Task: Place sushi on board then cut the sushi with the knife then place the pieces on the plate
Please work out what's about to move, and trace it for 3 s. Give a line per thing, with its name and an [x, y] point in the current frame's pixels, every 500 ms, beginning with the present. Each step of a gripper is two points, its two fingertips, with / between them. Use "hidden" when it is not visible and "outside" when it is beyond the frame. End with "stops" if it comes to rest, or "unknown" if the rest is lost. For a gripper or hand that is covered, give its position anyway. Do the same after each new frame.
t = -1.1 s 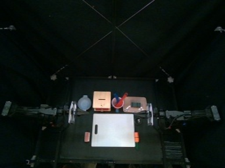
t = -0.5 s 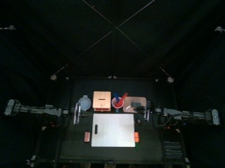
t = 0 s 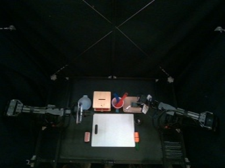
right gripper: [136, 102]/[134, 106] [136, 102]/[134, 108] [136, 102]/[135, 108] [136, 103]/[135, 108] [136, 103]/[135, 107] [133, 107]/[134, 111] [131, 110]/[133, 113]

